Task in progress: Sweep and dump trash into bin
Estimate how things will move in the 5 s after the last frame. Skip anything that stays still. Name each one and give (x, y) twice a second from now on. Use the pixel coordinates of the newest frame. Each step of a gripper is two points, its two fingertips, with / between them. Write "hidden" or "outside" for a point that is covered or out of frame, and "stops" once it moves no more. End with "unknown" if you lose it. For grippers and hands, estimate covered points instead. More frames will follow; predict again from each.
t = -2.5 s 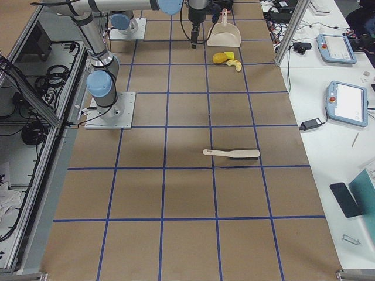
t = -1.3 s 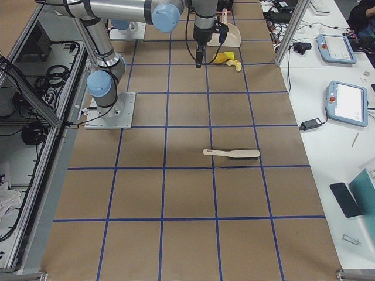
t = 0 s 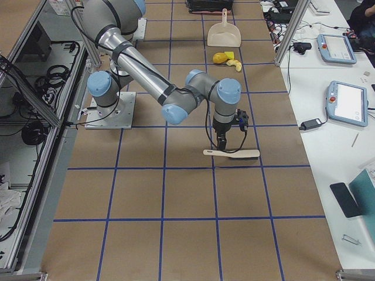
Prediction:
cream hand brush with black bristles: (234, 154) (234, 154) (234, 154) (234, 154) (235, 154) (235, 155) (236, 150) (238, 138) (238, 125) (234, 104) (230, 84)
robot's left gripper: outside outside outside outside (225, 0)/(213, 3) (228, 5)/(216, 6) (228, 6)/(216, 7) (229, 10)/(217, 11) (232, 12)/(220, 13) (232, 14)/(220, 15) (231, 16)/(220, 17)
robot's right gripper: (217, 134)/(219, 150) (216, 141)/(217, 157) (213, 145)/(214, 160) (211, 149)/(211, 161) (210, 151)/(211, 160) (211, 153)/(211, 158) (211, 153)/(211, 157) (211, 141)/(211, 146) (213, 116)/(212, 120) (213, 93)/(212, 97) (209, 78)/(210, 81)

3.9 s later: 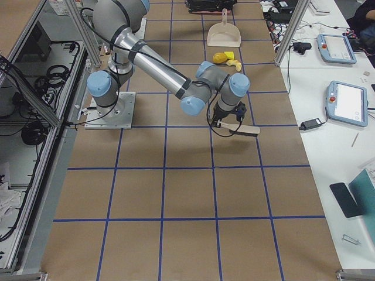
cream hand brush with black bristles: (239, 129) (235, 108) (231, 88) (229, 76) (229, 71) (229, 69) (230, 70) (229, 68) (228, 63) (226, 57) (224, 50)
orange potato-shaped lump: (220, 58) hidden hidden hidden (221, 58) (221, 58) (221, 58) (221, 58) (220, 56) (217, 52) (215, 49)
yellow sponge piece: (229, 55) hidden hidden hidden (229, 55) (229, 55) (229, 55) (229, 55) (229, 53) (227, 48) (225, 44)
pale curved bread piece: (235, 64) (235, 64) (235, 64) (235, 64) (235, 64) (235, 64) (235, 64) (234, 63) (233, 59) (232, 54) (231, 48)
robot's left gripper: (231, 11)/(220, 12) (232, 14)/(220, 15) (231, 16)/(220, 17) (229, 15)/(219, 16) (228, 16)/(220, 16) stops
robot's right gripper: (213, 121)/(212, 125) (213, 97)/(212, 101) (210, 80)/(210, 84) (207, 72)/(208, 76) (207, 69)/(207, 72) (211, 68)/(212, 71) (211, 68)/(211, 71) (208, 65)/(208, 68) (207, 61)/(207, 64) (206, 54)/(205, 57) (207, 45)/(206, 48)

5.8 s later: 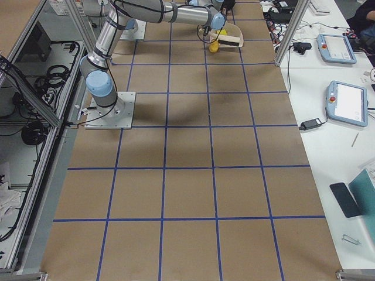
cream hand brush with black bristles: (224, 39) (223, 39) (222, 39) (220, 39) (211, 42) (203, 44) (203, 43) (204, 43) (209, 38) (210, 35) (210, 32)
orange potato-shaped lump: (214, 47) (214, 47) (214, 47) (214, 47) (214, 46) (214, 45) (214, 45) (214, 45) (222, 45) (225, 43) (228, 41)
robot's right gripper: (205, 33)/(205, 36) (207, 27)/(206, 30) (207, 24)/(206, 27) (202, 28)/(200, 30) (193, 28)/(190, 30) (186, 28)/(183, 30) (185, 29)/(182, 31) (187, 28)/(185, 30) (192, 24)/(190, 26) (196, 20)/(194, 22) (196, 16)/(194, 18)

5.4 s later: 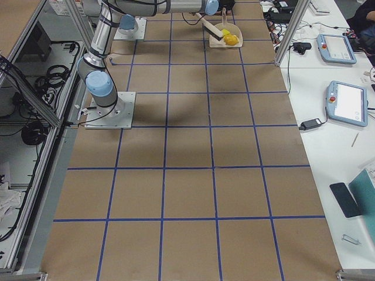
cream hand brush with black bristles: (211, 29) (214, 31) (216, 33) (227, 48) (238, 63) (239, 80) (239, 97) (238, 114) (237, 114) (235, 115) (234, 116)
beige dustpan: (226, 34) (226, 34) (226, 33) (228, 31) (232, 25) hidden hidden hidden hidden hidden hidden
orange potato-shaped lump: (231, 40) (232, 40) (232, 39) (234, 37) (238, 30) hidden hidden hidden hidden hidden hidden
robot's left gripper: (226, 16)/(222, 16) (226, 16)/(222, 16) (226, 16)/(222, 16) (227, 16)/(223, 16) (228, 11)/(224, 12) (229, 0)/(224, 1) outside outside outside outside outside
robot's right gripper: (195, 13)/(193, 15) (194, 10)/(191, 12) (197, 16)/(194, 18) (208, 35)/(206, 37) (216, 56)/(215, 58) (221, 74)/(221, 77) (221, 98)/(221, 101) (215, 110)/(216, 114) (213, 111)/(214, 114) (213, 111)/(213, 115) (211, 112)/(211, 116)

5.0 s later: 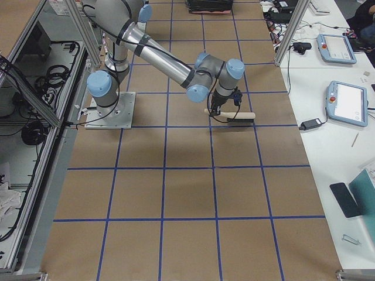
robot's right gripper: (211, 112)/(211, 116) (208, 113)/(208, 117) (210, 113)/(210, 117) (210, 114)/(210, 117) (210, 114)/(210, 117) (209, 114)/(209, 118) (209, 114)/(209, 118) (210, 110)/(210, 121) (214, 105)/(214, 118) (213, 84)/(214, 97) (208, 69)/(209, 82)

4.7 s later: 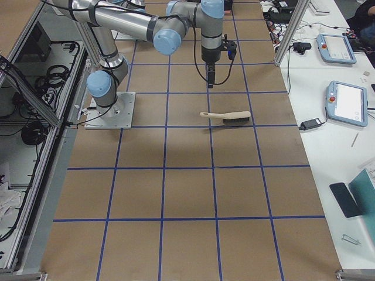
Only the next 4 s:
beige dustpan: hidden hidden hidden hidden hidden hidden (218, 1) (220, 7) (223, 17)
robot's left gripper: outside outside outside outside outside outside outside outside (224, 1)/(220, 1)
robot's right gripper: (210, 75)/(211, 88) (207, 65)/(208, 77) (207, 49)/(208, 62) (204, 43)/(206, 56) (201, 44)/(203, 56) stops

